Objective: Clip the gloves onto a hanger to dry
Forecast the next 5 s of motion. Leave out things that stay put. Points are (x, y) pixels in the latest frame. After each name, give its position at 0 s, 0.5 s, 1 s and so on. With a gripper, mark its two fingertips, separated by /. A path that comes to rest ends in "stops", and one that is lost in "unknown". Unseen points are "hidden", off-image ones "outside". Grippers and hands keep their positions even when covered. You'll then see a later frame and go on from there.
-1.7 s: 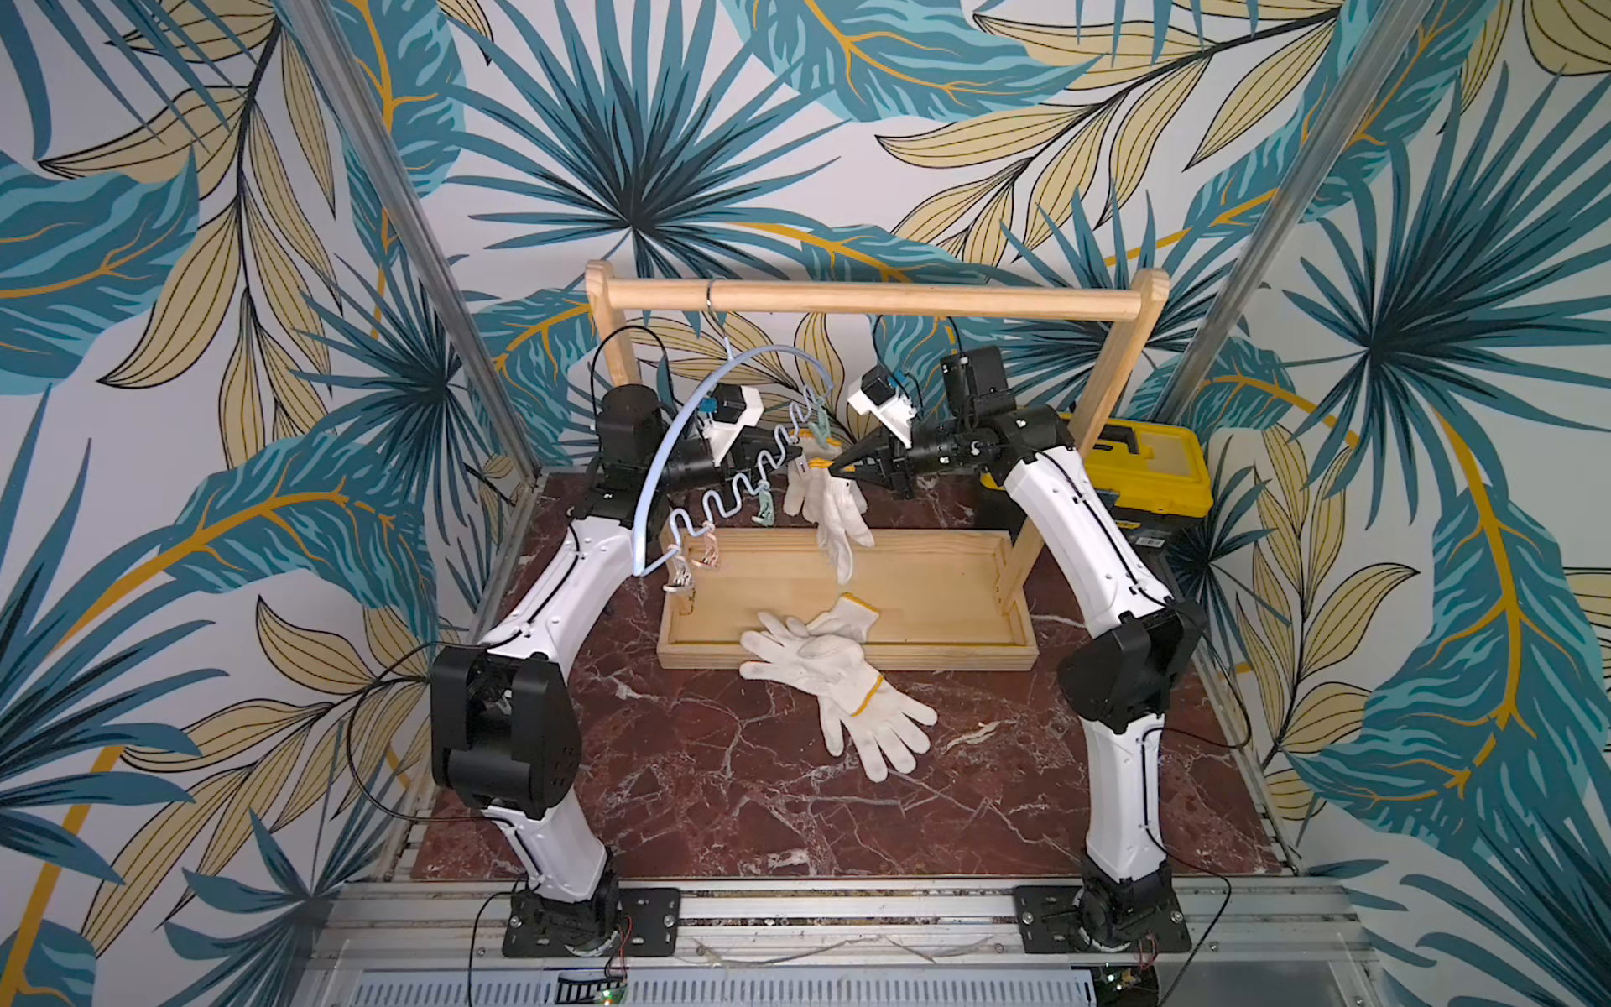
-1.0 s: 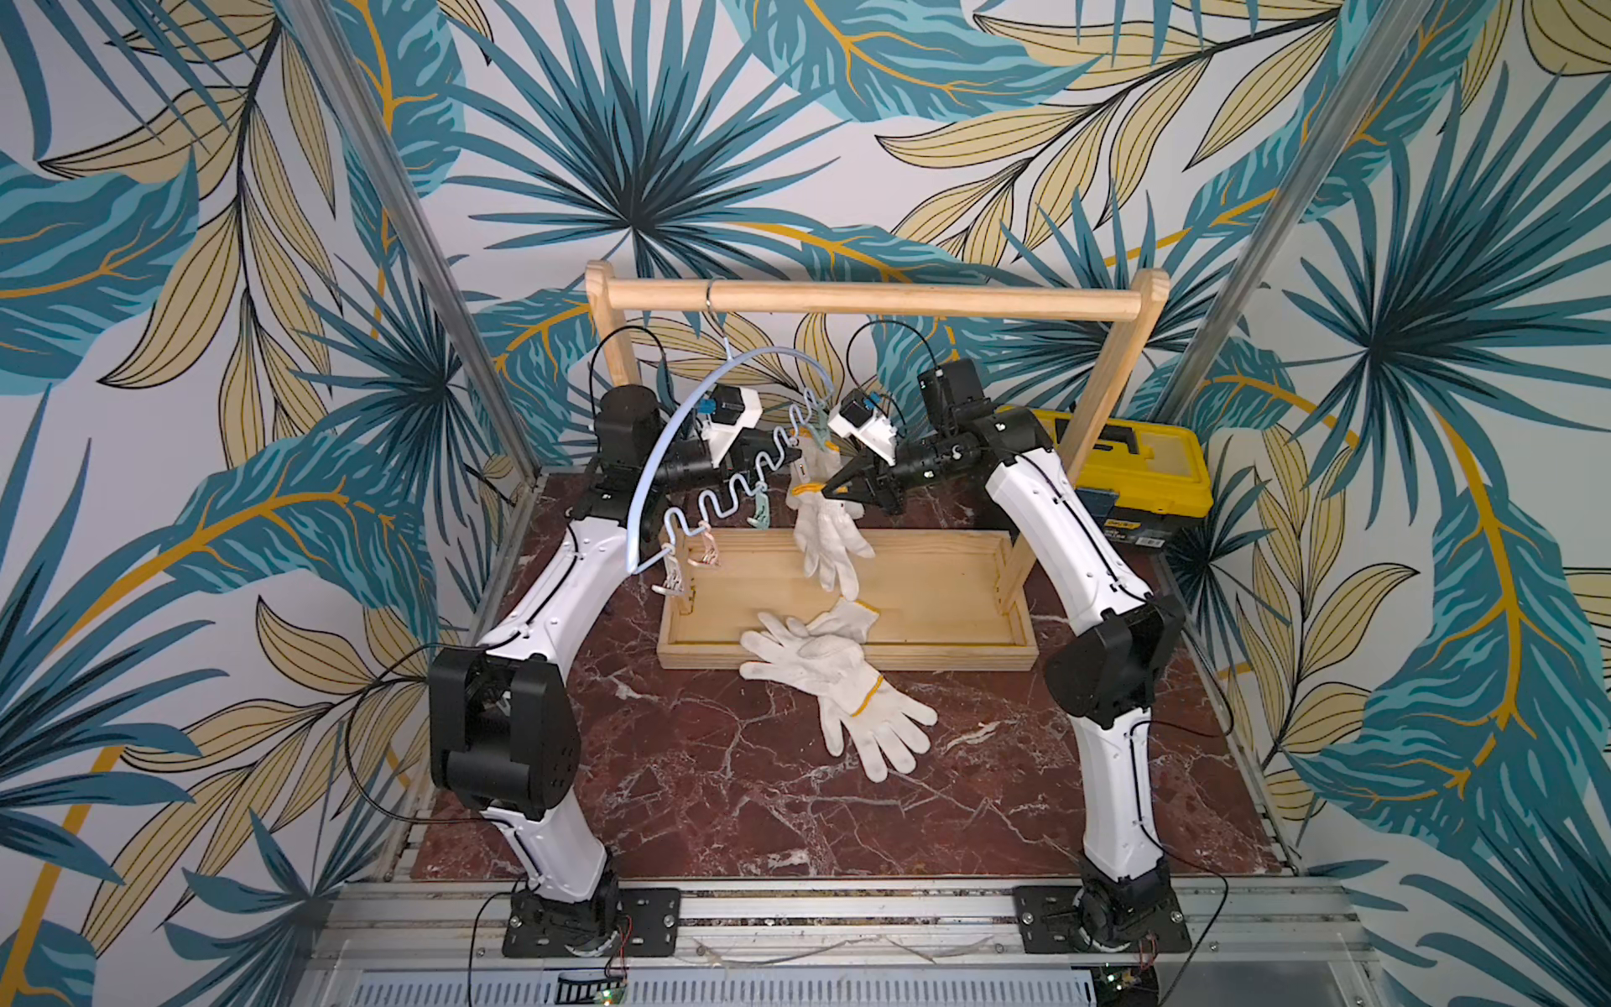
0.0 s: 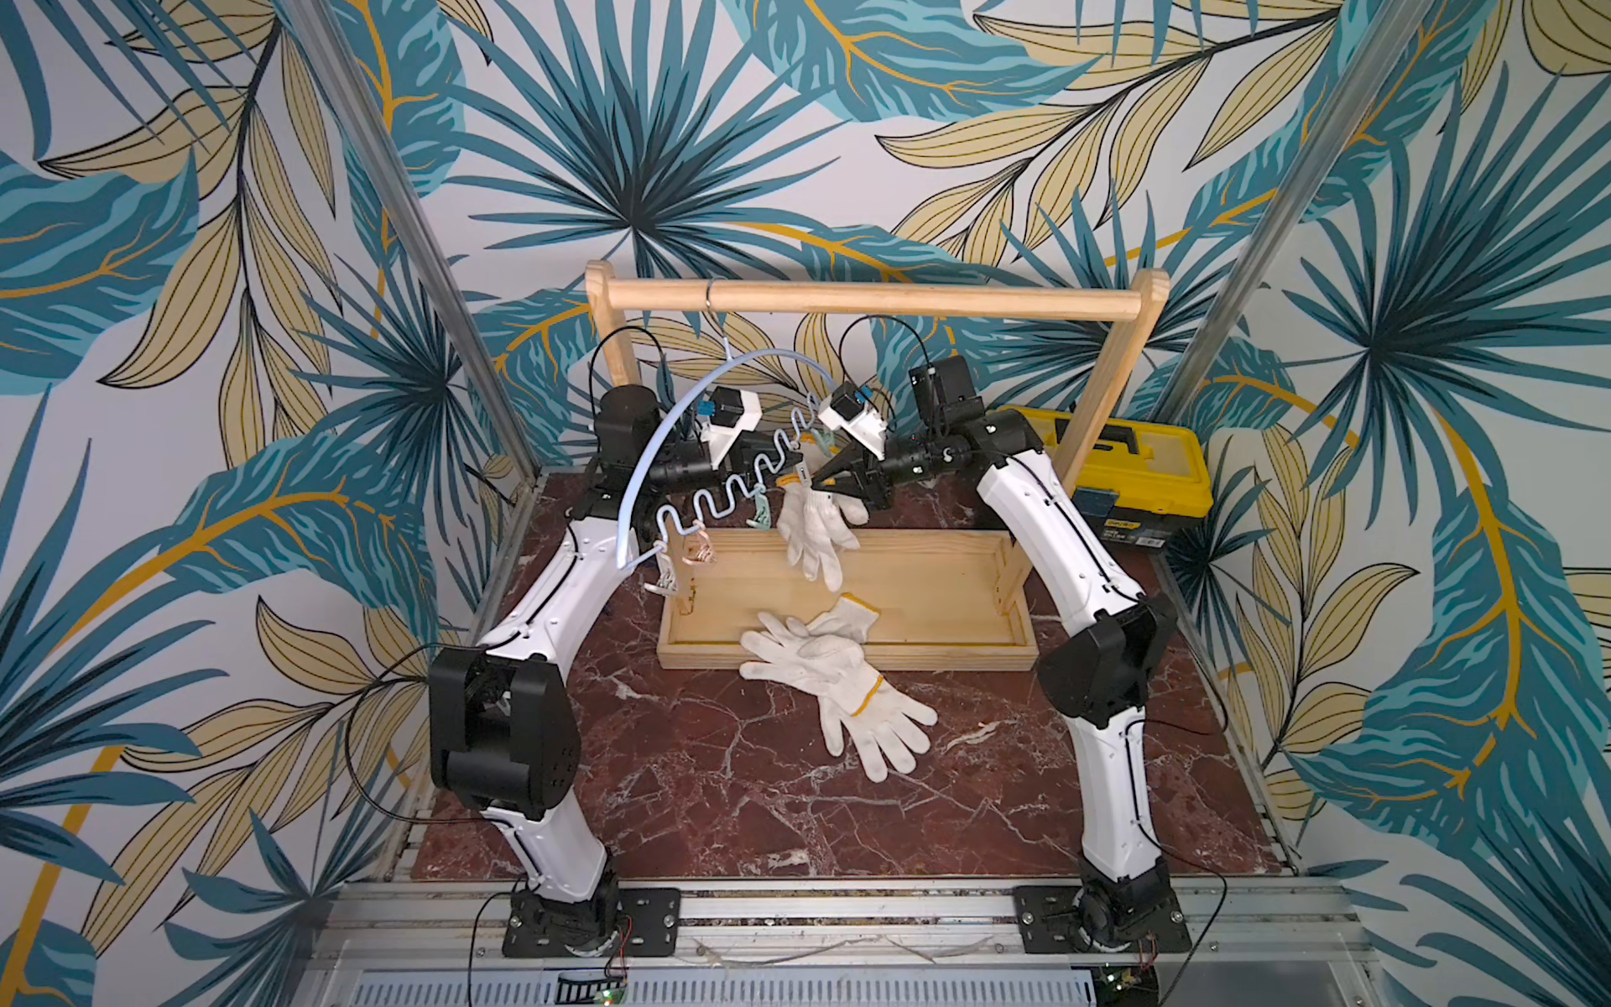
light blue clip hanger: (720, 446) (715, 444) (712, 443) (715, 444) (732, 450) (755, 453) (760, 447) (763, 441) (758, 445) (759, 447) (774, 449)
white glove with yellow cuff: (808, 529) (816, 532) (821, 534) (815, 533) (787, 528) (758, 528) (747, 513) (738, 496) (735, 502) (742, 503) (762, 500)
white glove with yellow cuff: (828, 481) (831, 482) (832, 483) (825, 479) (800, 479) (780, 493) (741, 481) (702, 471) (715, 471) (723, 466) (743, 460)
robot's left gripper: (797, 448)/(799, 455) (797, 451)/(799, 457) (797, 452)/(799, 459) (791, 441)/(798, 470) (773, 434)/(791, 471) (739, 435)/(771, 469) (728, 450)/(765, 480) (707, 464)/(751, 490) (685, 412)/(733, 435) (698, 315)/(741, 336) (720, 315)/(743, 325)
robot's right gripper: (815, 484)/(815, 483) (821, 483)/(821, 482) (820, 483)/(820, 482) (817, 484)/(817, 482) (826, 504)/(836, 477) (853, 543)/(876, 515) (871, 537)/(898, 516) (885, 507)/(921, 480) (895, 592)/(931, 572) (884, 592)/(917, 574) (886, 599)/(917, 581)

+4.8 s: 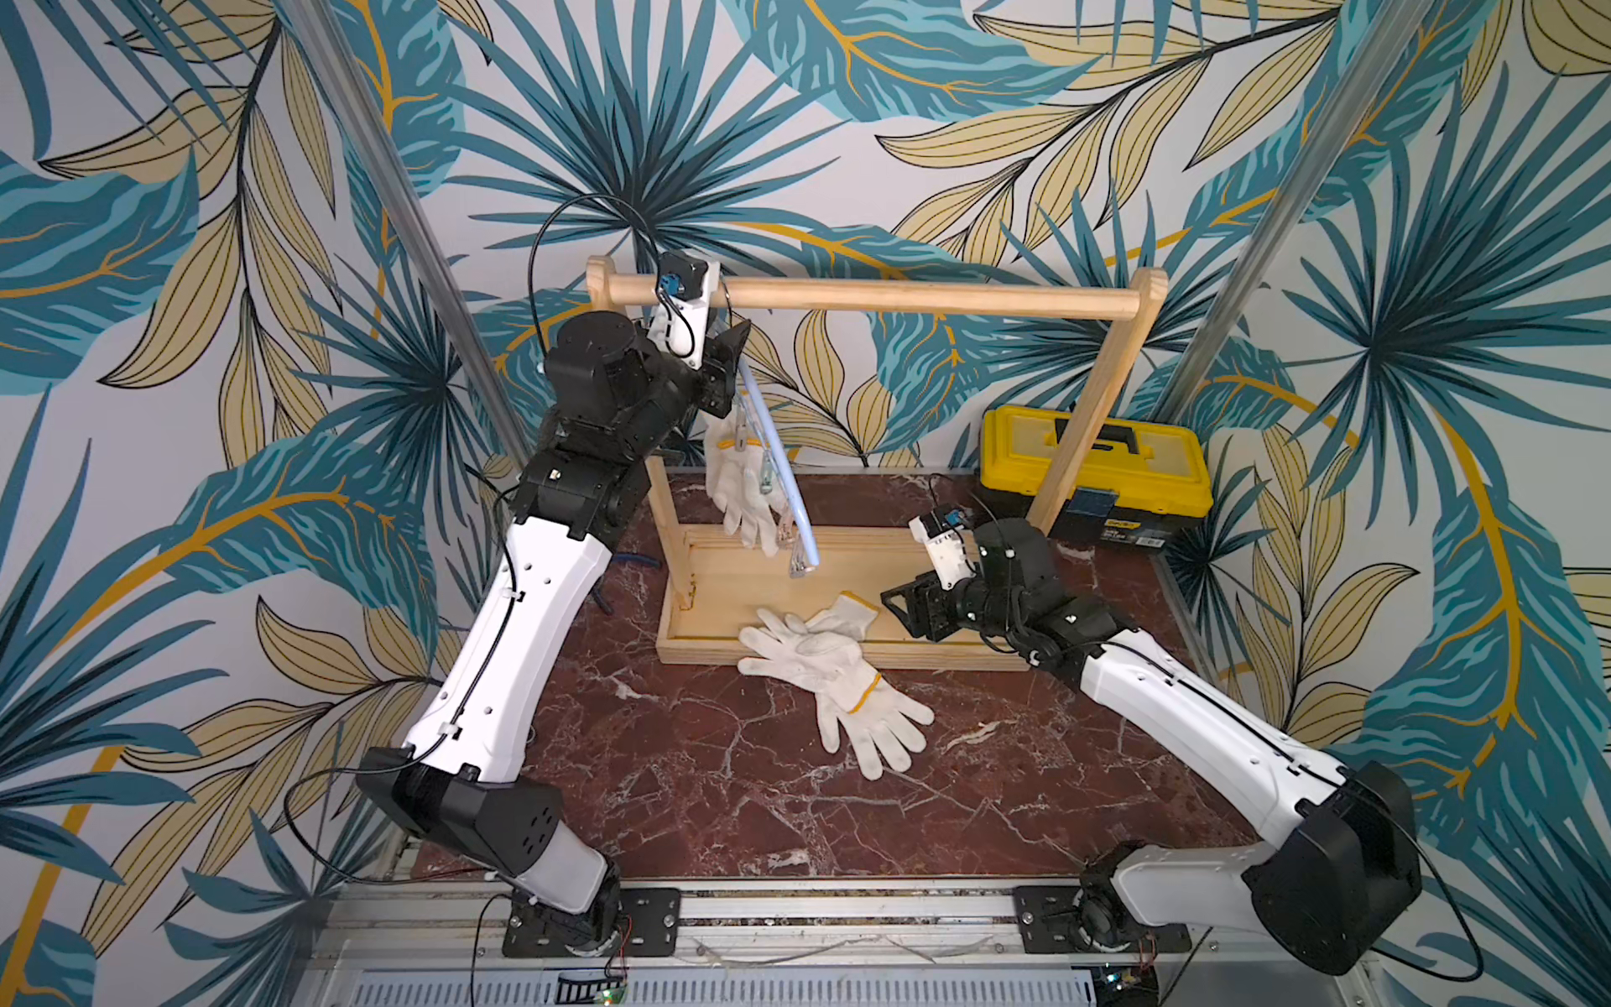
light blue clip hanger: (763, 448) (796, 449) (829, 450) (858, 452) (887, 449) (911, 441) (907, 441) (892, 447) (873, 450) (851, 451) (831, 446)
white glove with yellow cuff: (753, 503) (782, 493) (812, 482) (832, 496) (844, 511) (846, 520) (848, 496) (855, 497) (854, 501) (864, 510) (870, 513)
white glove with yellow cuff: (730, 463) (769, 455) (808, 447) (816, 443) (811, 451) (796, 474) (804, 451) (819, 452) (832, 451) (866, 453) (893, 453)
white glove with yellow cuff: (810, 665) (810, 665) (810, 665) (810, 665) (810, 665) (810, 665) (810, 665) (810, 665) (808, 665) (830, 662) (842, 656)
robot's left gripper: (716, 312)/(746, 326) (743, 317)/(747, 319) (809, 318)/(813, 320) (855, 329)/(860, 331) (875, 328)/(882, 334) (839, 321)/(884, 352) (770, 460)/(814, 492) (745, 613)/(782, 636) (761, 619)/(796, 648) (804, 645)/(832, 684) (850, 660)/(871, 701)
robot's right gripper: (884, 595)/(916, 578) (886, 600)/(917, 583) (890, 603)/(920, 586) (899, 607)/(929, 590) (903, 612)/(934, 594) (902, 614)/(936, 595) (909, 634)/(942, 618) (881, 667)/(904, 660) (856, 667)/(868, 664) (875, 637)/(875, 637) (893, 653)/(894, 653)

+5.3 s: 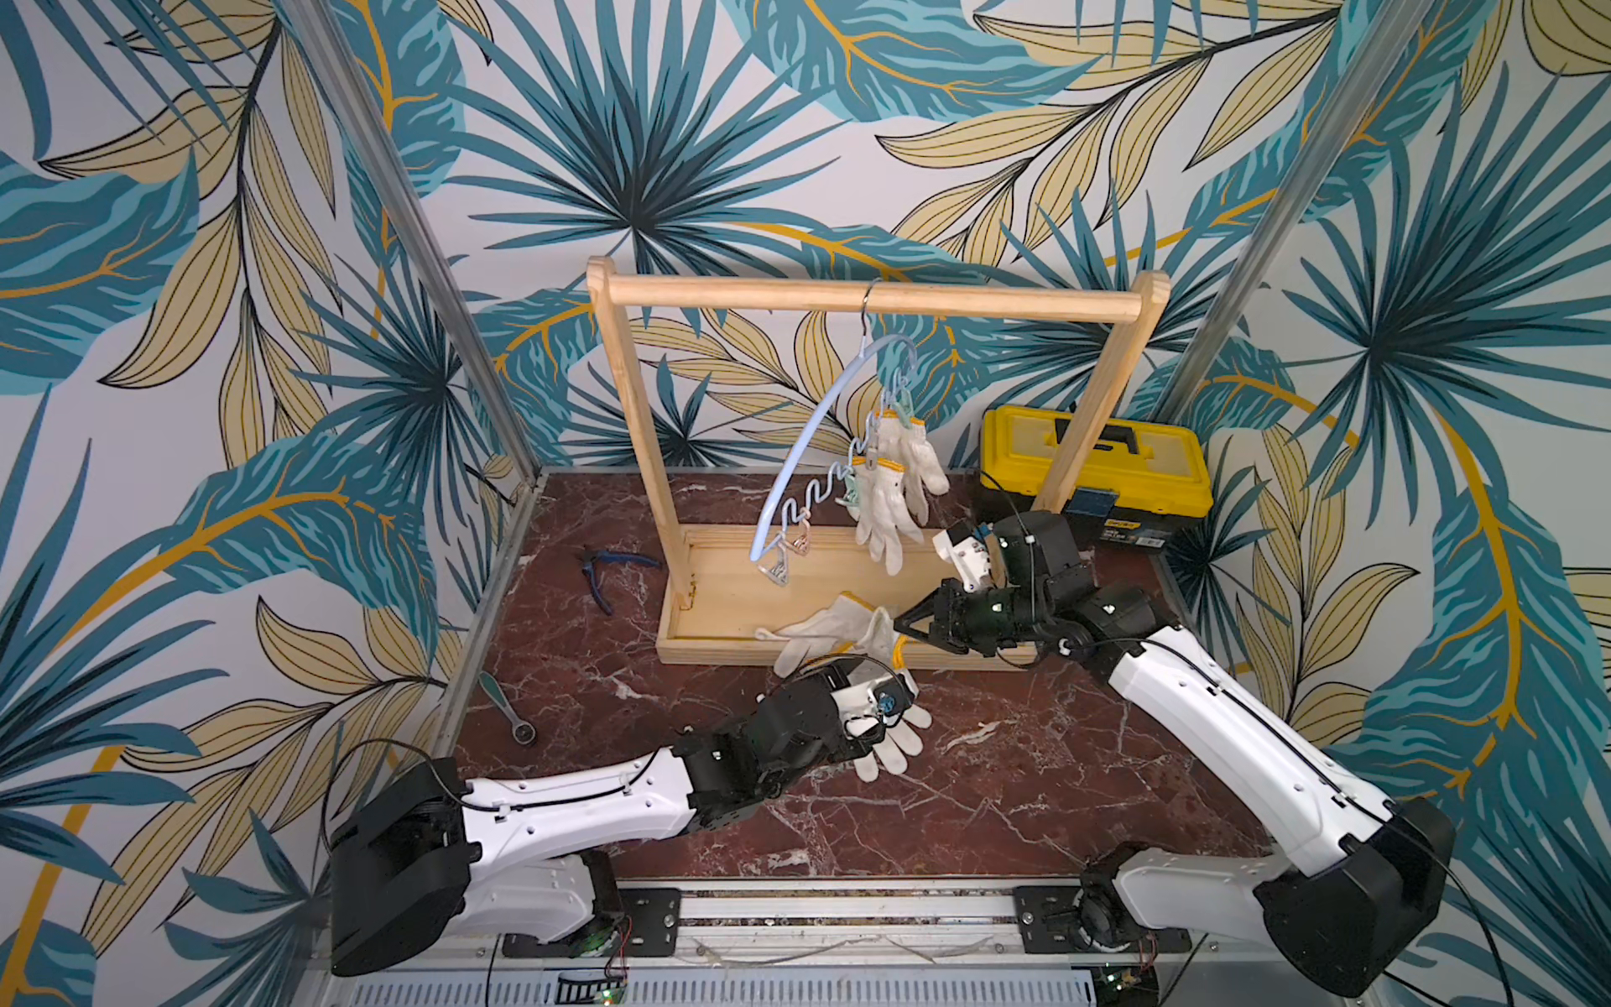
light blue clip hanger: (826, 443) (823, 443) (841, 448) (853, 451) (865, 451) stops
white glove with yellow cuff: (881, 514) (866, 511) (871, 511) (861, 510) (853, 506) (842, 503) (848, 506) (841, 504) (848, 503) stops
white glove with yellow cuff: (911, 453) (891, 456) (889, 454) (866, 452) (843, 452) (825, 451) (821, 455) (821, 452) (823, 453) (833, 453) (840, 453)
white glove with yellow cuff: (853, 642) (858, 647) (866, 658) (871, 667) (876, 683) (884, 706) (892, 710) (898, 704) (919, 705) (919, 695) (915, 689)
robot's left gripper: (864, 658)/(886, 698) (874, 650)/(897, 683) (890, 648)/(892, 650) (868, 630)/(871, 632) (866, 663)/(868, 666) (877, 676)/(878, 679) (880, 675)/(880, 677) (873, 652)/(889, 684) (791, 552)/(819, 582) (829, 487)/(845, 526) (853, 486)/(860, 527)
robot's right gripper: (896, 624)/(896, 624) (906, 615)/(907, 616) (913, 621)/(914, 621) (917, 626)/(940, 620) (903, 661)/(914, 633) (889, 675)/(893, 649) (886, 668)/(887, 661) (885, 660)/(885, 659) (907, 664)/(907, 663) (909, 652)/(909, 651) (904, 644)/(905, 643)

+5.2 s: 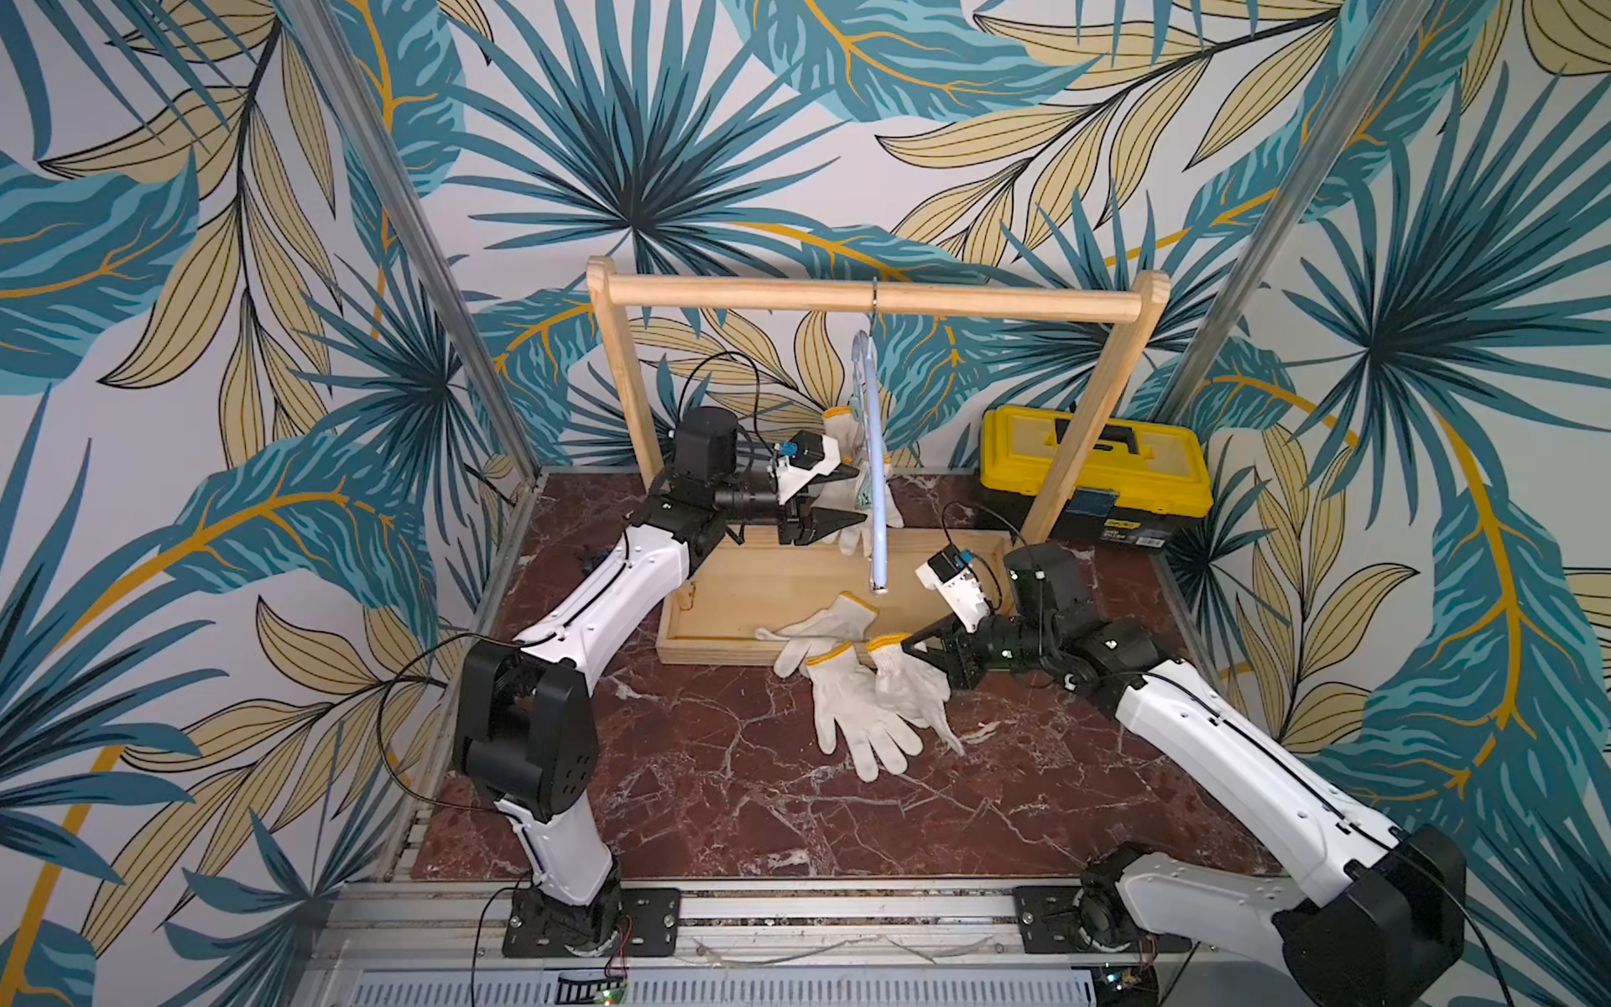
light blue clip hanger: (871, 451) (866, 451) (865, 451) (861, 451) (859, 449) (858, 446) (865, 447) (877, 449) (889, 450) (901, 448) (904, 446)
white glove with yellow cuff: (843, 453) (845, 453) (854, 453) (857, 454) (870, 459) (889, 462) (890, 460) (873, 459) (860, 457) (851, 456) (838, 456)
white glove with yellow cuff: (914, 687) (913, 686) (909, 682) (908, 682) (905, 672) (901, 642) (897, 620) stops
robot's left gripper: (857, 474)/(864, 516) (881, 480)/(888, 518) (879, 474)/(888, 506) (877, 465)/(887, 498) (878, 472)/(884, 493) (880, 478)/(884, 490) (874, 479)/(883, 514) (876, 484)/(883, 515) (893, 486)/(899, 519) (898, 479)/(906, 517) (912, 492)/(918, 522)
robot's right gripper: (904, 643)/(905, 642) (904, 642)/(905, 642) (902, 636)/(903, 635) (901, 639)/(902, 639) (900, 635)/(901, 635) (902, 595)/(903, 594) (899, 577)/(899, 577) (900, 579)/(901, 579) stops

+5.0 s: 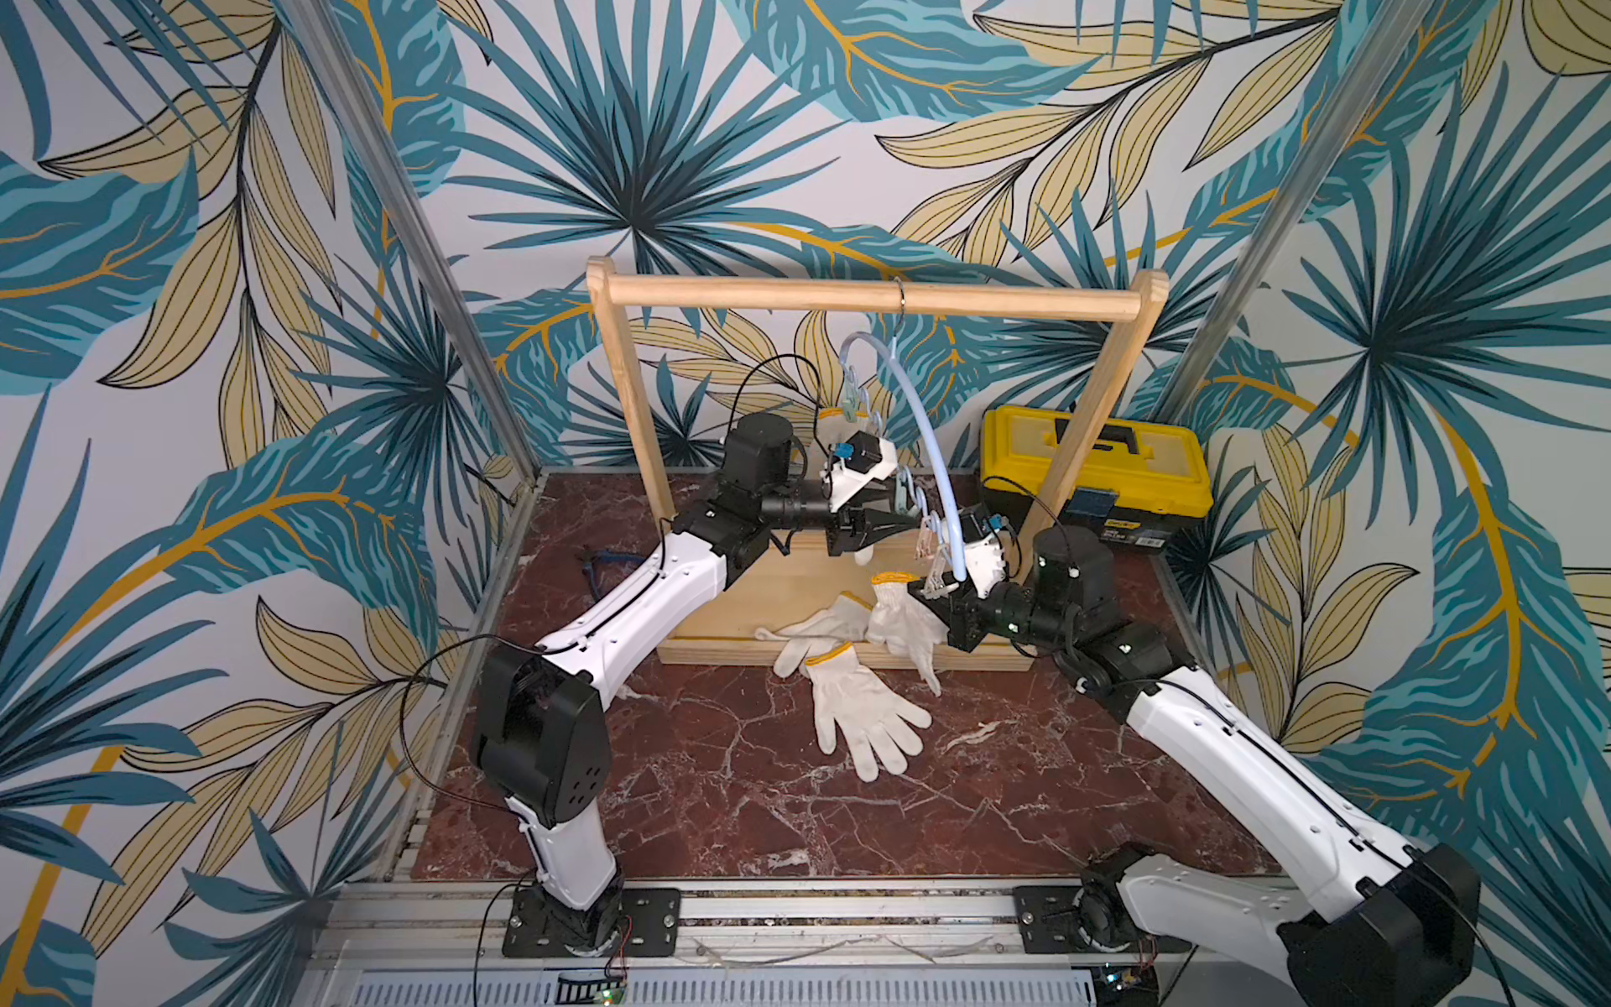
light blue clip hanger: (904, 446) (909, 446) (907, 446) (908, 446) (907, 446) (905, 445) (903, 443) (898, 445) (876, 448) stops
white glove with yellow cuff: (838, 456) (833, 456) (835, 456) (841, 458) (842, 458) (828, 457) (810, 456) (807, 458) (828, 456) (877, 460) (847, 457)
white glove with yellow cuff: (909, 624) (911, 629) (912, 632) (915, 634) (913, 631) (911, 629) (910, 628) (902, 620) (878, 602) stops
robot's right gripper: (911, 585)/(912, 585) (914, 589)/(915, 589) (915, 595)/(916, 594) (917, 597)/(917, 596) (917, 586)/(918, 586) (913, 587)/(914, 586) (913, 587)/(914, 586) (908, 583)/(909, 582) (888, 556)/(889, 555) stops

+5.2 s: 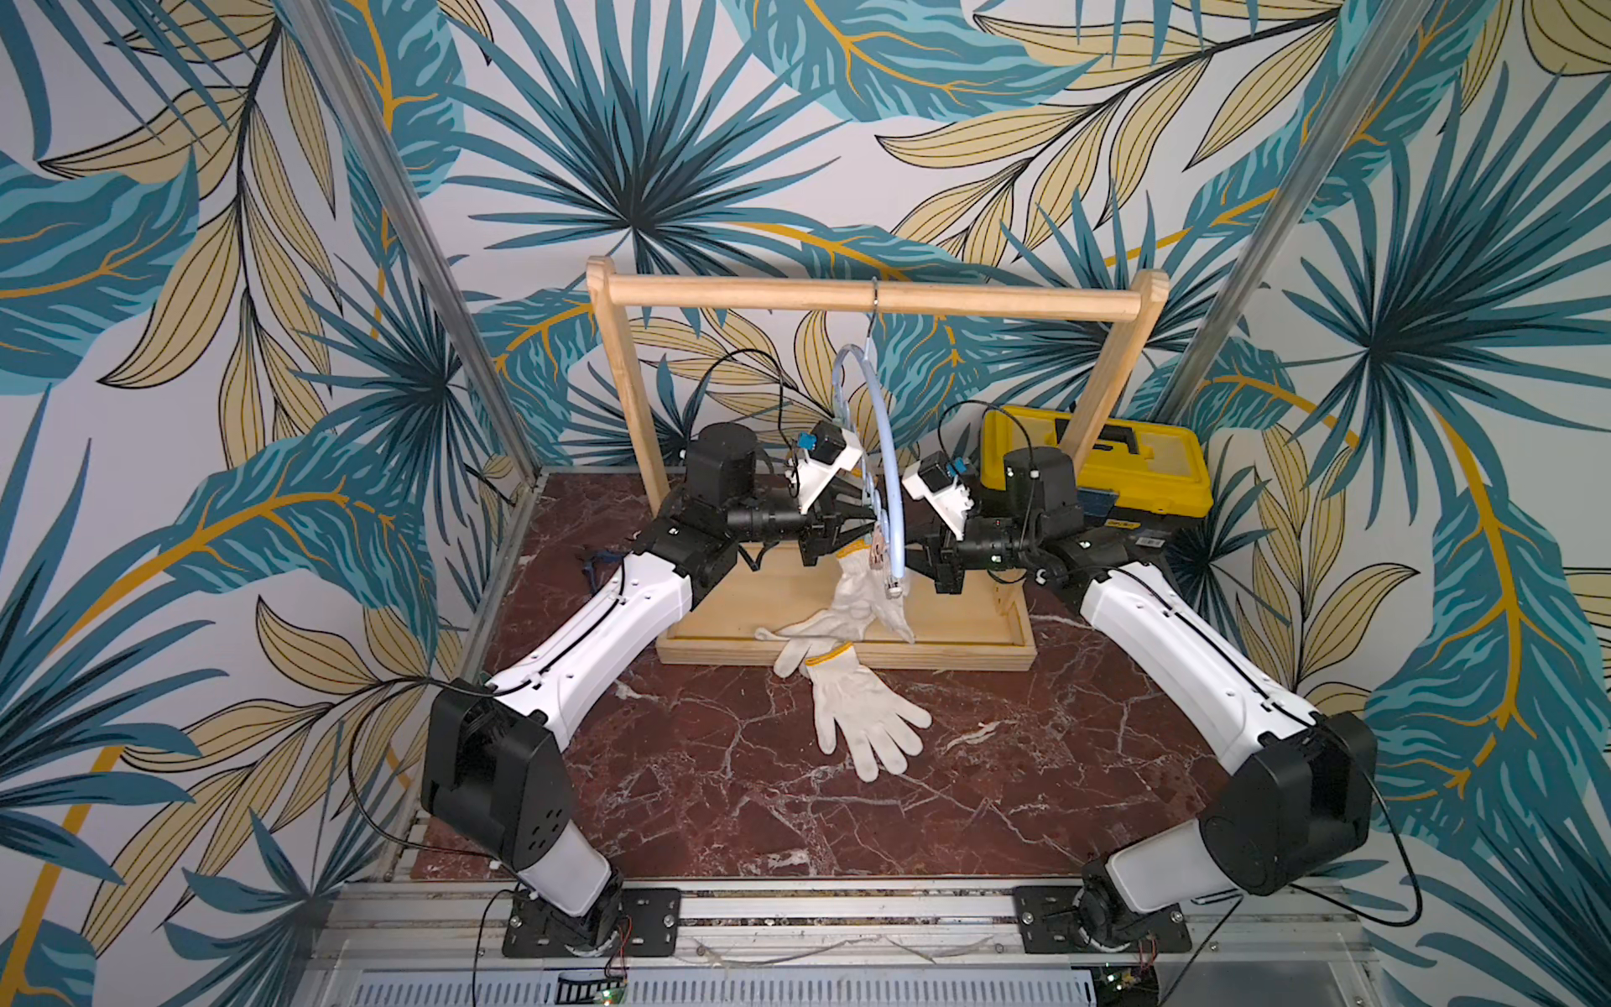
white glove with yellow cuff: (836, 456) (848, 456) (847, 456) (845, 456) (846, 457) (860, 461) (873, 465) (858, 460) (859, 460) stops

